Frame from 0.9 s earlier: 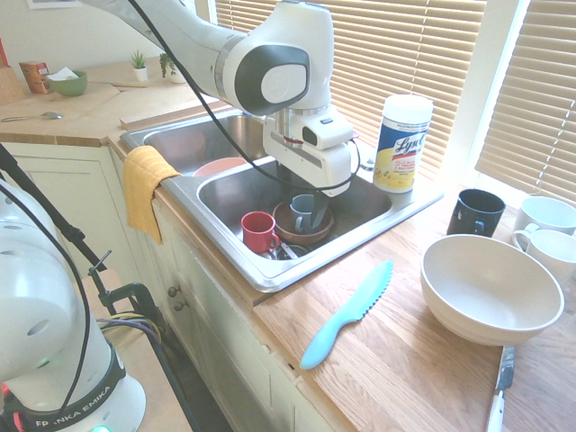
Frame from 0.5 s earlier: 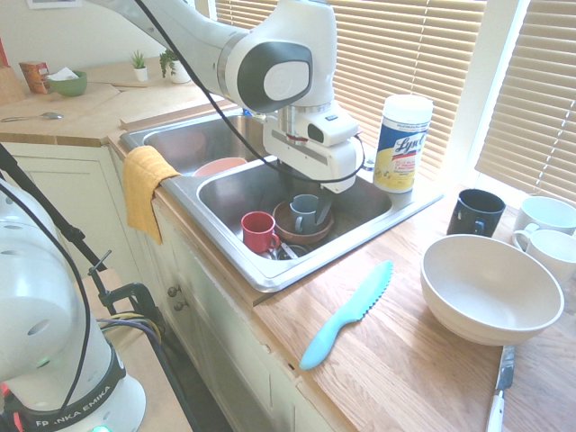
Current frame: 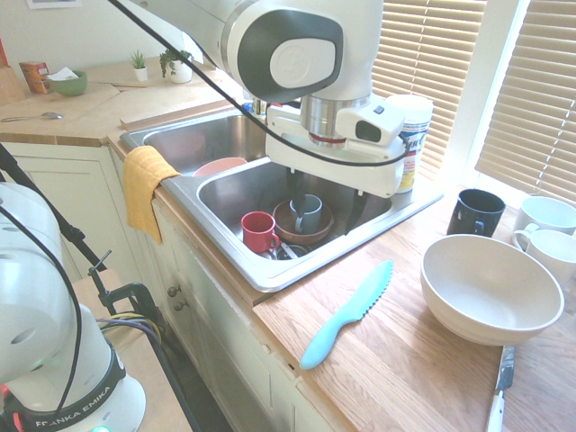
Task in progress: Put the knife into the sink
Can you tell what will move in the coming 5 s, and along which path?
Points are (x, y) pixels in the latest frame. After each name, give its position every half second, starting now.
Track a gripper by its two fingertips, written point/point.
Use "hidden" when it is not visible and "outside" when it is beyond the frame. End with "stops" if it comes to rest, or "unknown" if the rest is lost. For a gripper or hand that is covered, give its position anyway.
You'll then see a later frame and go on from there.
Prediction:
light blue plastic knife: (348, 313) (348, 313) (348, 313) (348, 313) (348, 313) (345, 311) (347, 309) (357, 282) (351, 212) (323, 181) (314, 224)
gripper: (347, 227)/(304, 211) (360, 296)/(313, 274) (359, 322)/(313, 298) (360, 330)/(316, 306) (359, 328)/(320, 306) (354, 323)/(331, 310) (347, 319)/(339, 314) (362, 286)/(354, 281) (355, 212)/(347, 209) (326, 185)/(321, 182) (313, 227)/(309, 224)

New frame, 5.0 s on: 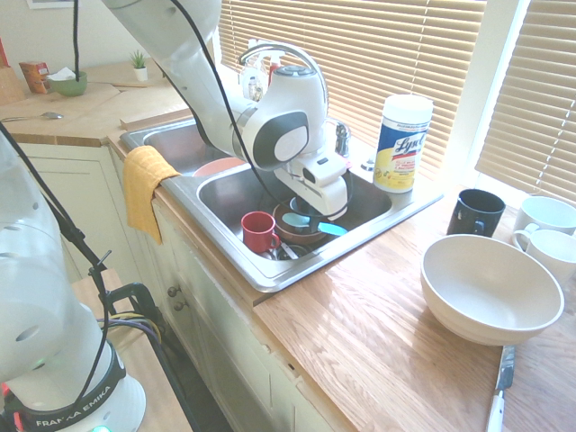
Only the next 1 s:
light blue plastic knife: (314, 224) (305, 237) (295, 250)
gripper: (313, 227)/(309, 224) (297, 251)/(294, 247) (293, 262)/(290, 258)

